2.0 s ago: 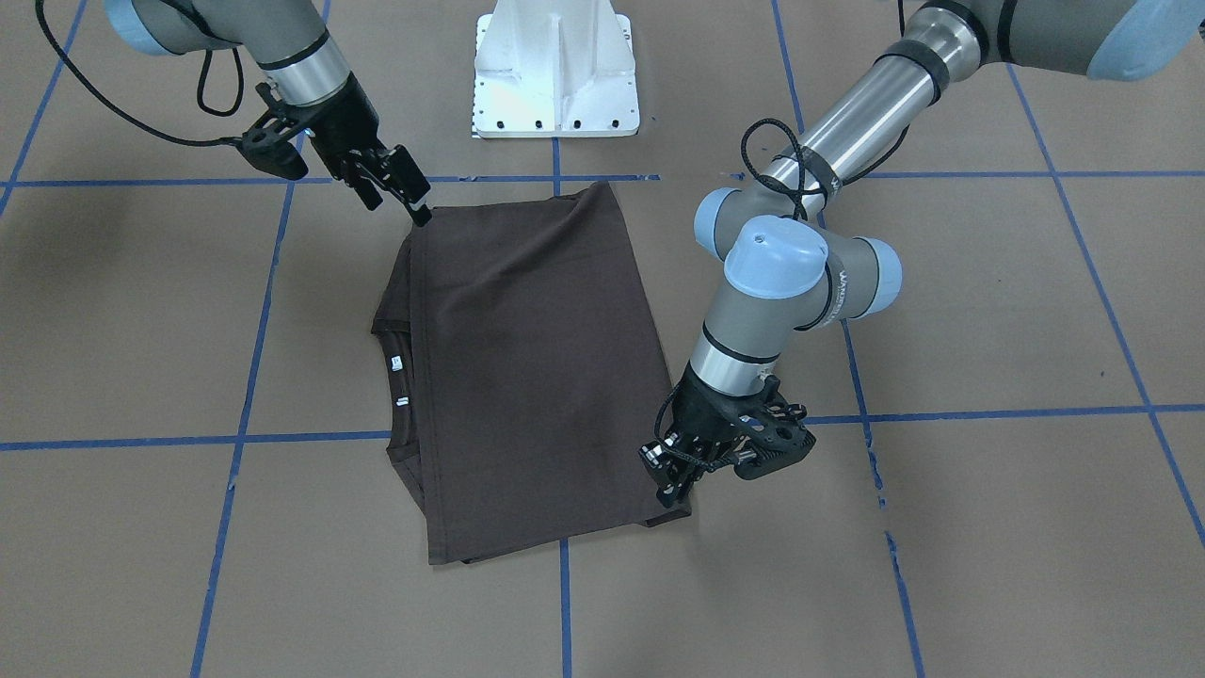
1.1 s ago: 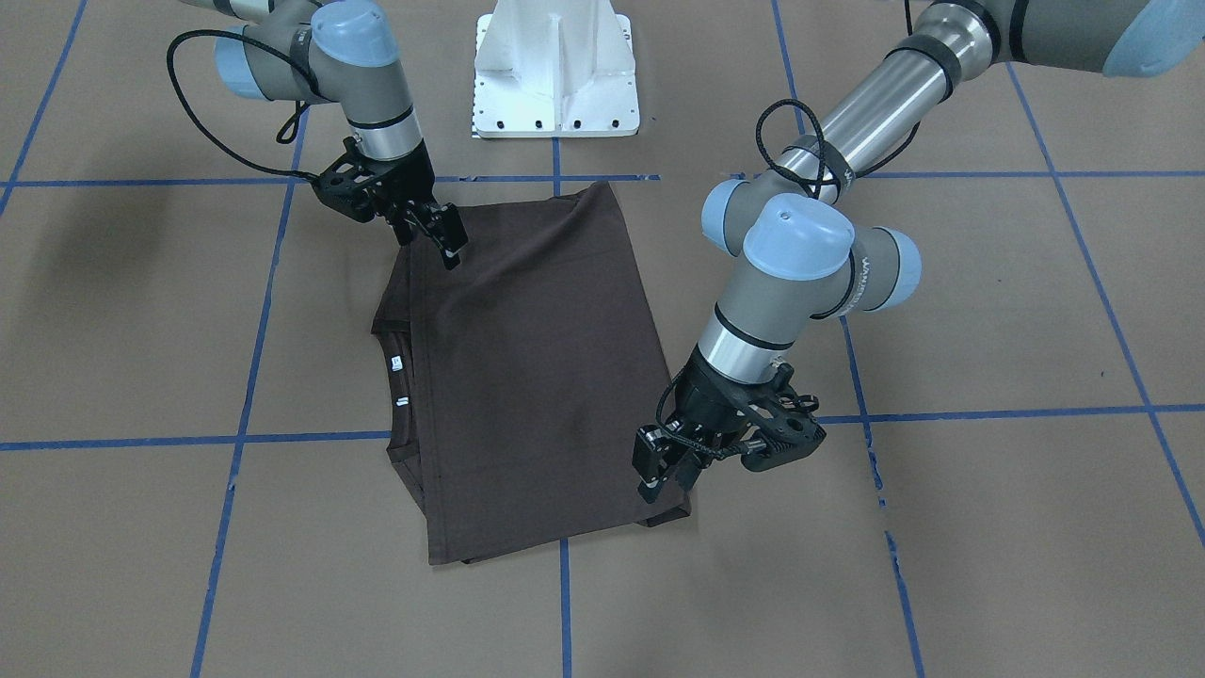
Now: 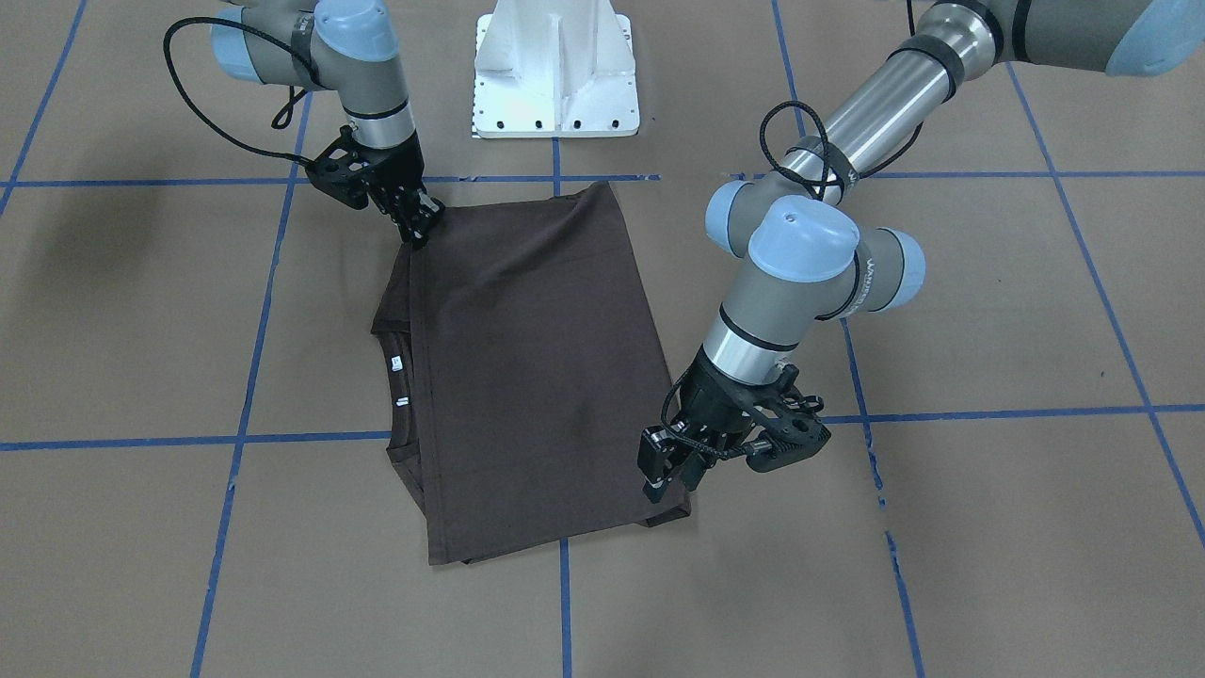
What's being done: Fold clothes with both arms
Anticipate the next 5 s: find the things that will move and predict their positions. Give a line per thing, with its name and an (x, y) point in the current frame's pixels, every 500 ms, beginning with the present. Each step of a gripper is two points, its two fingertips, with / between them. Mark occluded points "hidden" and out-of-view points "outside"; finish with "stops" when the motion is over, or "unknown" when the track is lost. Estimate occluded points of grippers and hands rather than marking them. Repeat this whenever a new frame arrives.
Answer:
dark brown T-shirt: (529, 373) (529, 365) (529, 358) (528, 353) (526, 348) (525, 347) (525, 347) (525, 346) (525, 345) (524, 340) (523, 333)
robot's left gripper: (684, 489)/(650, 500) (683, 473)/(649, 482) (666, 354)/(636, 358) (654, 241)/(626, 242) (635, 186)/(609, 191) (624, 170)/(601, 175) (622, 175)/(600, 178) (624, 179)/(602, 182) (618, 184)/(612, 185) (611, 178)/(610, 178) (597, 150)/(596, 150)
robot's right gripper: (422, 250)/(408, 242) (420, 239)/(418, 238) (429, 214)/(427, 213) (430, 197)/(428, 197) (429, 197)/(427, 196) (430, 197)/(428, 196) (431, 196)/(429, 195) (432, 195)/(430, 194) (432, 195)/(431, 194) (432, 196)/(430, 195) (430, 184)/(429, 183)

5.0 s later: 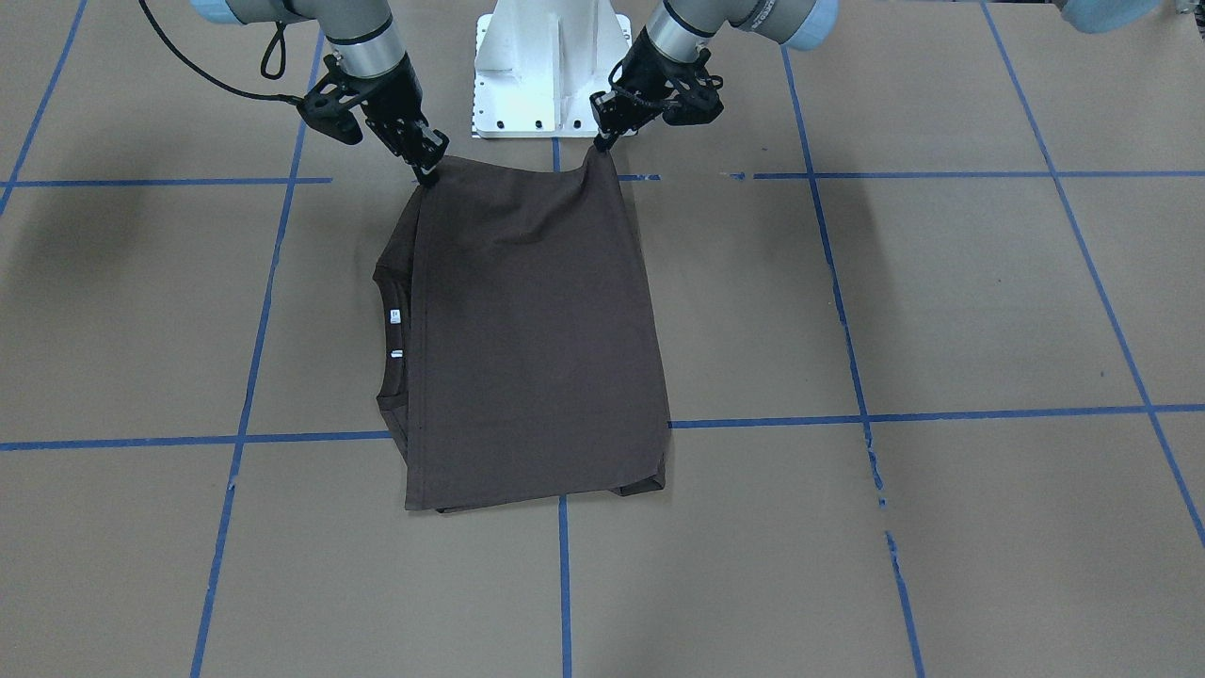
dark brown T-shirt: (523, 335) (513, 292) (511, 322) (510, 364) (510, 375) (507, 380) stops
robot's left gripper: (598, 151)/(597, 151) (607, 124)/(606, 124) (605, 168)/(604, 168) (636, 292)/(635, 292) (662, 352)/(661, 352) (641, 383)/(640, 383) (641, 396)/(640, 396) (673, 429)/(644, 436) (677, 413)/(645, 420) (622, 377)/(621, 378) (608, 395)/(607, 395)
robot's right gripper: (431, 185)/(429, 185) (423, 140)/(421, 140) (397, 207)/(395, 207) (401, 347)/(399, 346) (410, 417)/(408, 416) (395, 430)/(393, 429) (387, 425)/(383, 422) (390, 487)/(359, 461) (386, 483)/(339, 444) (388, 468)/(342, 432) (395, 461)/(348, 425)

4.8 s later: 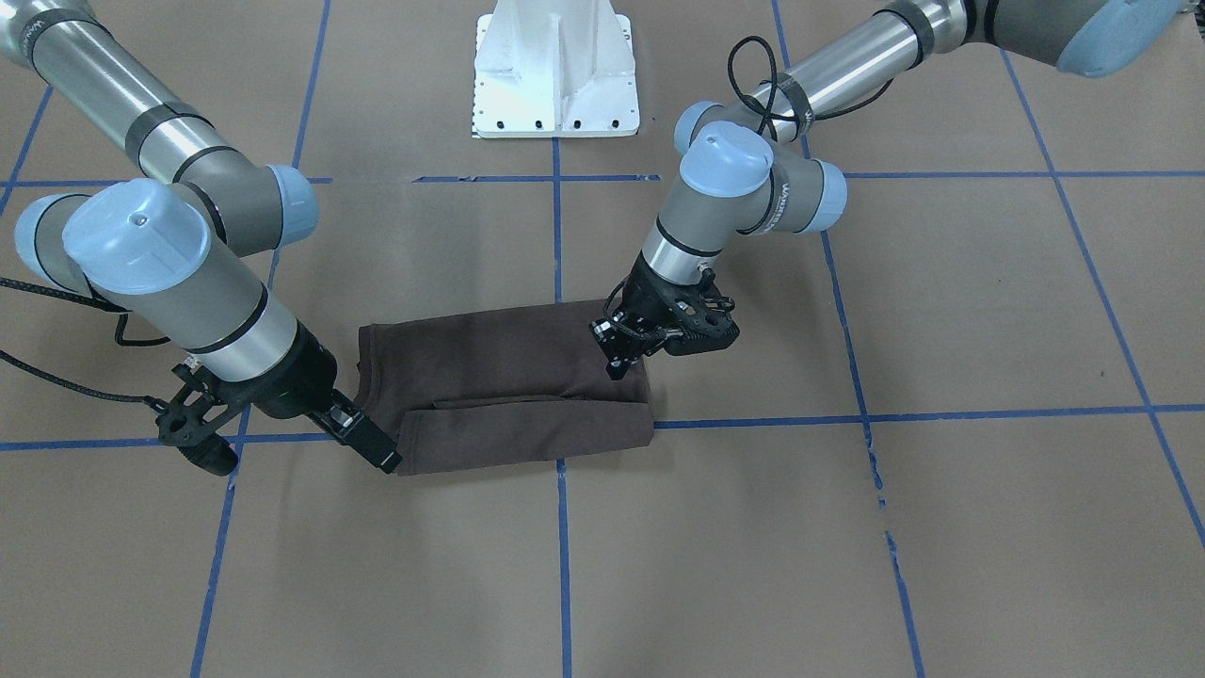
dark brown T-shirt: (506, 384) (508, 386) (508, 388) (507, 388) (505, 395) (502, 408) (498, 421) (481, 442) (463, 463) (448, 480) (448, 480)
robot's left gripper: (612, 379)/(612, 379) (607, 473)/(607, 473) (650, 564)/(650, 564) (664, 530)/(663, 530) (767, 436)/(766, 436) (797, 414)/(796, 414) (806, 411)/(806, 411) (814, 397)/(814, 397) (828, 395)/(828, 395) (833, 366)/(833, 366) (843, 358)/(842, 358)
robot's right gripper: (391, 465)/(345, 429) (393, 456)/(346, 421) (405, 434)/(358, 401) (488, 356)/(444, 331) (526, 375)/(483, 353) (510, 407)/(479, 391) (449, 489)/(449, 489) (403, 548)/(403, 548) (360, 560)/(359, 560) (342, 568)/(327, 560) (351, 576)/(293, 541)

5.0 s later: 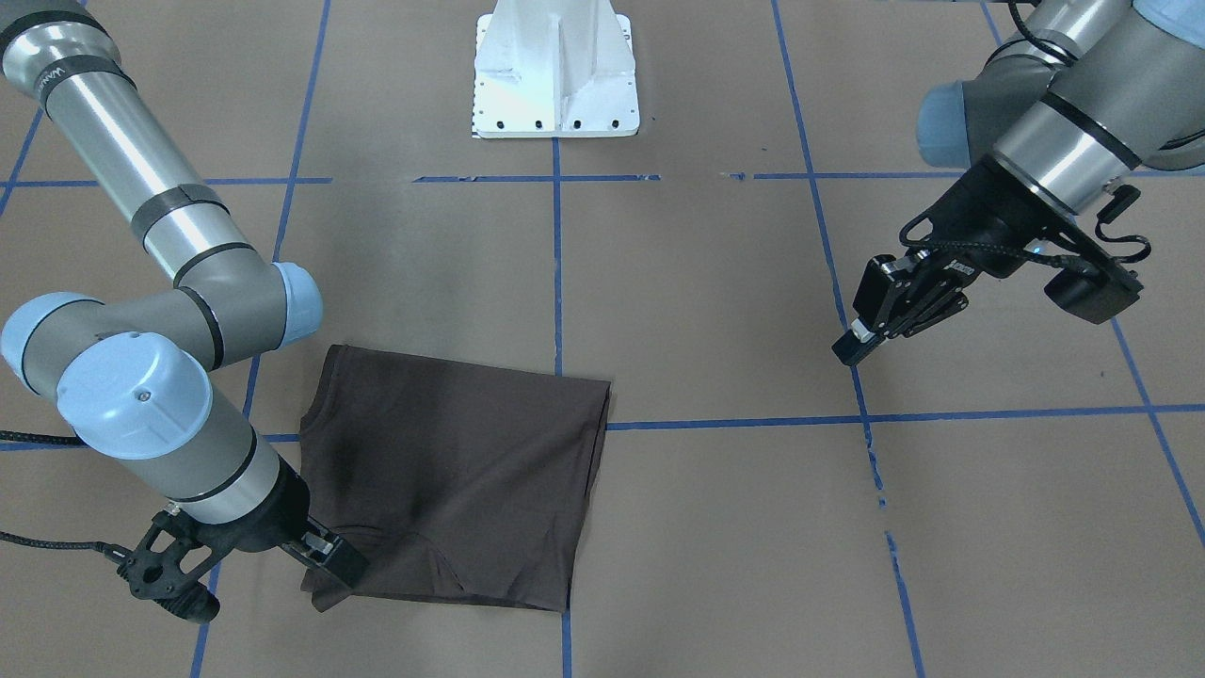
dark brown T-shirt: (448, 480) (448, 480) (448, 480) (442, 489) (433, 501) (421, 509) (412, 514) stops
robot's left gripper: (842, 358)/(842, 358) (852, 356)/(852, 356) (852, 345)/(851, 345) (848, 337)/(848, 337) (847, 323)/(846, 323) (847, 313)/(847, 313) (850, 316)/(850, 316) (902, 330)/(886, 325) (1057, 359)/(1027, 350) outside/(1185, 356) outside
robot's right gripper: (351, 578)/(293, 544) (367, 499)/(312, 466) (399, 513)/(365, 491) (405, 509)/(405, 509) (332, 577)/(332, 577) (269, 661)/(269, 661) (256, 628)/(256, 628) (146, 512)/(143, 509) outside outside outside

